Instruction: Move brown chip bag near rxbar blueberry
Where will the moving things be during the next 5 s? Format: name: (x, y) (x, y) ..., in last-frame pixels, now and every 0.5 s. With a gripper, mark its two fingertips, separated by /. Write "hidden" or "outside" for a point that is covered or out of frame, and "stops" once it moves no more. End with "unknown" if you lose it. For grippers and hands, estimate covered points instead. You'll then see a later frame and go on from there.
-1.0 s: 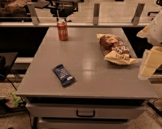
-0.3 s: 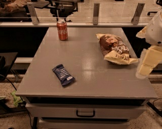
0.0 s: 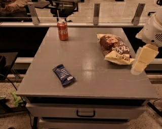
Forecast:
brown chip bag: (115, 50) (115, 50) (115, 50) (115, 50) (115, 50) (115, 48) (113, 47) (106, 47) (98, 47) (92, 51) (88, 55)
robot gripper: (135, 73)/(134, 67) (127, 68)/(127, 62) (122, 65)/(122, 59) (119, 64)/(119, 58) (116, 63)/(116, 57) (116, 60)/(116, 56) (115, 56)/(114, 54) (109, 55)/(109, 52) (103, 53)/(103, 51) (98, 56)/(98, 54) (94, 60)/(94, 58)

